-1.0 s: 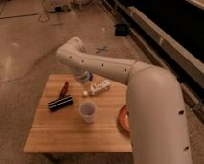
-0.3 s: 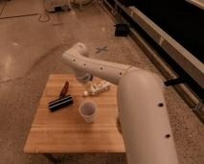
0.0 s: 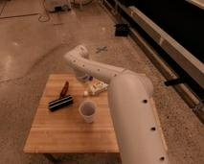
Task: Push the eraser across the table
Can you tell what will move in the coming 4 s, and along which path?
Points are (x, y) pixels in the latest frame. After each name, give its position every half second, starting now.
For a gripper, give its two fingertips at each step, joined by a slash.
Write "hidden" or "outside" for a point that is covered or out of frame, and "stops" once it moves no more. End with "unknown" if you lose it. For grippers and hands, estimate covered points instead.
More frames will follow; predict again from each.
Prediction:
black eraser with white stripes: (61, 103) (61, 103) (61, 103) (61, 103) (61, 103) (59, 104) (54, 108) (48, 112) (44, 116)
robot's right gripper: (83, 88)/(82, 87) (78, 90)/(77, 89) (75, 92)/(74, 91) (74, 95)/(73, 94) (72, 97)/(71, 97) (69, 98)/(68, 97) (63, 99)/(62, 99) (58, 102)/(57, 102) (50, 106)/(49, 105)

